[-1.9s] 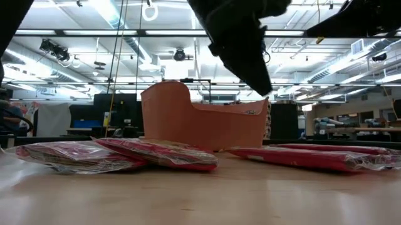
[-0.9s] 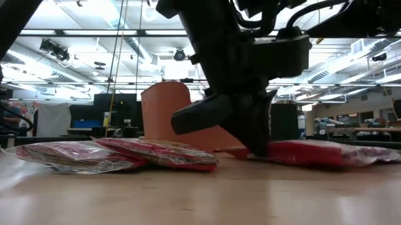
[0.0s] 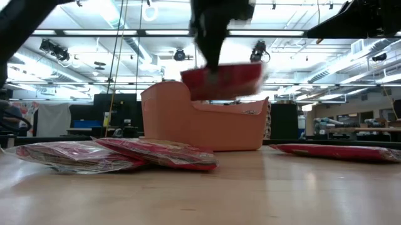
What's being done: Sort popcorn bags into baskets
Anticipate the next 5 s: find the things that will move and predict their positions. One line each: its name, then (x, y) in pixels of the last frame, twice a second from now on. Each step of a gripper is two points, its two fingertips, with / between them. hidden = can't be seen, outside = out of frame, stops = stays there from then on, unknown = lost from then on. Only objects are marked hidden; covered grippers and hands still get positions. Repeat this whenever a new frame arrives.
red wrapped popcorn bag: (223, 82) (214, 116) hidden hidden hidden hidden hidden hidden hidden hidden hidden
red wrapped popcorn bag: (336, 152) (336, 152) (336, 152) (339, 152) (343, 153) (344, 152) (320, 96) (250, 76) (213, 86) (211, 99) (209, 112)
robot's left gripper: (213, 73)/(214, 73) (193, 103)/(195, 105) (251, 89)/(254, 91) (312, 121)/(315, 128) (311, 146)/(308, 156) (308, 152)/(308, 154) (288, 90)/(288, 90) (213, 53)/(213, 53) (198, 83)/(198, 83) (196, 83)/(200, 86) (218, 36)/(221, 37)
robot's right gripper: (306, 35)/(306, 35) (306, 35)/(306, 35) (309, 33)/(310, 32) (317, 30)/(321, 26) (316, 31)/(320, 27) stops

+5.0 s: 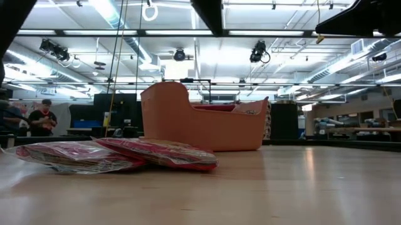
red wrapped popcorn bag: (158, 154) (158, 154) (158, 154) (161, 154) (170, 156) (188, 129) (207, 96) (227, 62) (217, 74) (203, 93) (206, 97)
red wrapped popcorn bag: (85, 157) (85, 157) (85, 157) (88, 157) (96, 157) (99, 157) stops
robot's left gripper: (218, 36)/(221, 37) (177, 61)/(174, 58) (149, 108)/(129, 116) (141, 130)/(120, 140) (150, 144)/(130, 155) (159, 143)/(158, 144) (235, 48)/(235, 48) (229, 35)/(229, 35) (194, 72)/(194, 72) (195, 86)/(197, 86) (211, 70)/(214, 64)
robot's right gripper: (316, 30)/(317, 28) (315, 31)/(315, 29) (310, 34)/(311, 33) (308, 35)/(308, 35) stops

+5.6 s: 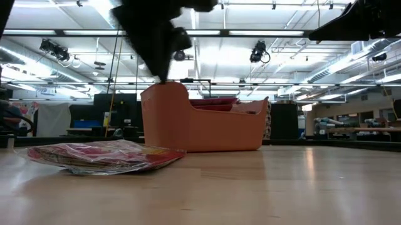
red wrapped popcorn bag: (101, 157) (103, 157) (104, 157) (105, 157) (168, 120) (231, 83) (232, 35) (203, 83) (210, 93) (214, 101) (214, 101)
robot's left gripper: (166, 83)/(158, 77) (112, 111)/(88, 114) (104, 142)/(72, 150) (106, 159)/(81, 168) (121, 152)/(120, 152) (186, 86)/(186, 86) (216, 29)/(216, 29) (189, 79)/(190, 79) (208, 79)/(211, 79) (202, 79)/(204, 78) (178, 57)/(180, 56)
robot's right gripper: (308, 37)/(308, 37) (308, 37)/(308, 37) (308, 37)/(308, 37) (308, 37)/(308, 37) (307, 38)/(307, 38) (307, 38)/(307, 38) (307, 38)/(307, 38) (307, 38)/(307, 38) (307, 38)/(307, 38) (310, 44)/(308, 42) (326, 30)/(323, 33)

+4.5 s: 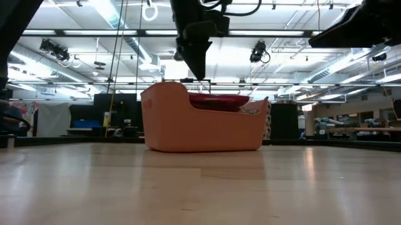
robot's left gripper: (202, 79)/(204, 78) (178, 57)/(180, 56) (148, 59)/(150, 56) (121, 52)/(123, 47) (106, 57)/(108, 52) (107, 71)/(108, 65) (106, 84)/(106, 77) (101, 77)/(100, 74) (102, 68)/(102, 68) (104, 63)/(104, 62) (102, 60)/(102, 59)
robot's right gripper: (310, 44)/(308, 42) (326, 30)/(323, 33) (325, 50)/(317, 54) (328, 30)/(321, 36) (324, 26)/(318, 30) outside outside outside outside outside/(383, 2) outside

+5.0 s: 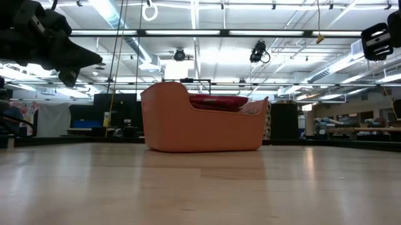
robot's left gripper: (102, 60)/(102, 59) (99, 58)/(99, 58) (101, 60)/(100, 59) (102, 55)/(101, 54) stops
robot's right gripper: outside outside (376, 18)/(354, 32) (334, 44)/(325, 54) (329, 47)/(319, 56) (324, 50)/(316, 57) stops

